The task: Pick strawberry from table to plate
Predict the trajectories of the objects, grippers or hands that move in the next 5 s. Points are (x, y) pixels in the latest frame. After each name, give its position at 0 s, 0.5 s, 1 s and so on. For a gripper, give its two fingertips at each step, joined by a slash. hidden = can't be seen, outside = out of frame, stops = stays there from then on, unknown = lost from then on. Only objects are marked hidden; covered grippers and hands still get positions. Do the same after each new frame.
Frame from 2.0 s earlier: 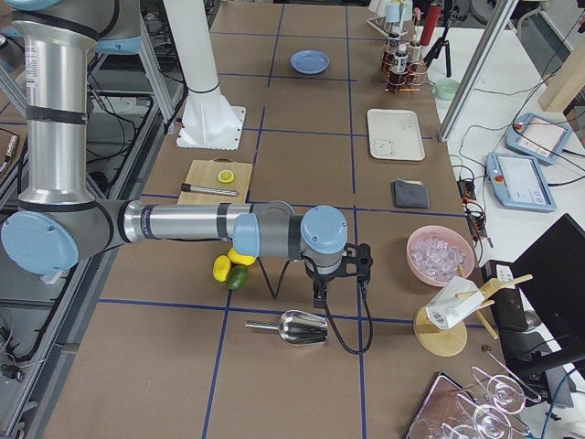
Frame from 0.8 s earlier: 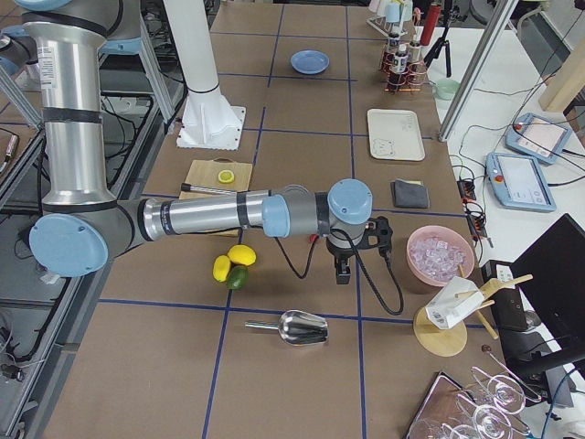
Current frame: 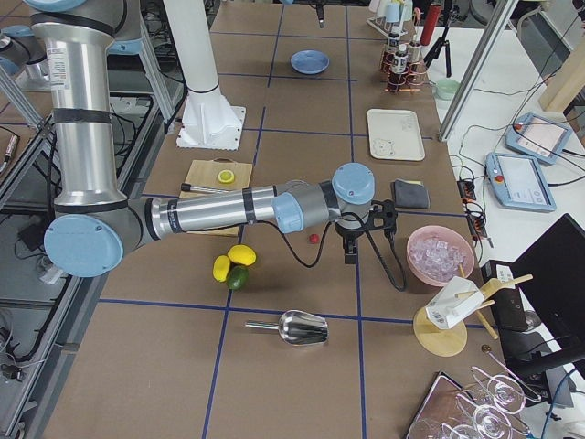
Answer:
blue plate: (310, 62) (310, 62) (310, 62) (310, 62) (317, 58) (326, 54) (329, 64) (323, 96) (319, 118) (315, 123) (313, 128)
robot's left gripper: (318, 28)/(319, 32) (312, 46)/(313, 51) (309, 51)/(310, 56) (308, 54)/(308, 55) (303, 50)/(303, 50) (310, 39)/(310, 39) (327, 53)/(327, 53) (317, 90)/(318, 90) (305, 109)/(305, 109) (297, 112)/(301, 115) (300, 91)/(307, 97)
robot's right gripper: (348, 227)/(349, 256) (349, 223)/(349, 253) (349, 222)/(349, 252) (349, 222)/(349, 252) (348, 223)/(348, 252) (347, 223)/(347, 252) (343, 214)/(342, 242) (337, 207)/(336, 232) (332, 207)/(331, 231) (331, 207)/(330, 232) (327, 210)/(326, 234)

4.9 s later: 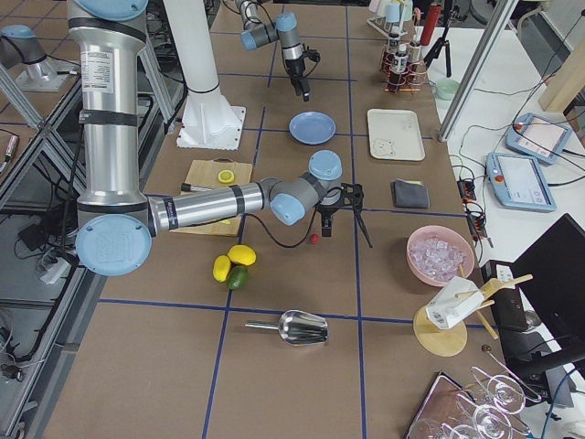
robot's left gripper: (298, 96)/(305, 102) (318, 69)/(326, 74) (325, 61)/(332, 66) (327, 58)/(335, 63) (328, 58)/(335, 63) (332, 52)/(339, 57) (343, 31)/(348, 39) (348, 14)/(347, 25) (354, 1)/(351, 13) stops
robot's right gripper: (328, 209)/(327, 233) (319, 217)/(319, 240) (315, 224)/(315, 245) (313, 227)/(313, 246) (313, 233)/(313, 242) (316, 223)/(317, 230) (328, 186)/(329, 193) (332, 136)/(333, 143) (320, 123)/(320, 129) (313, 123)/(313, 128) (313, 124)/(312, 129)

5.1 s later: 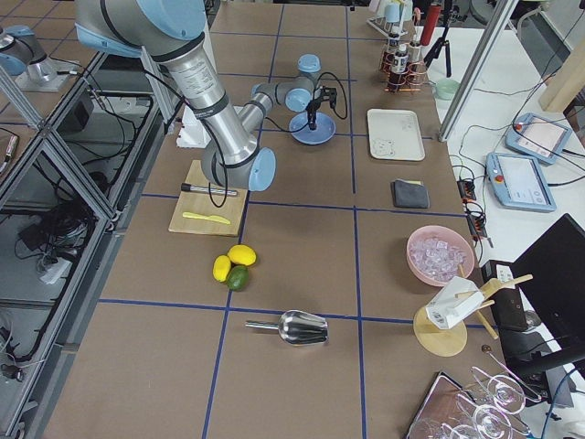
robot's left gripper: outside/(351, 11) outside/(351, 11) outside/(351, 11) (352, 1)/(349, 12) outside/(344, 4) outside outside stops
robot's right gripper: (312, 124)/(312, 129) (311, 126)/(311, 131) (311, 118)/(310, 131) (321, 111)/(320, 128) (331, 139)/(336, 157) (341, 191)/(351, 214) (338, 252)/(346, 281) (325, 278)/(331, 310) (321, 292)/(324, 326) (325, 288)/(327, 323) (325, 287)/(327, 322)

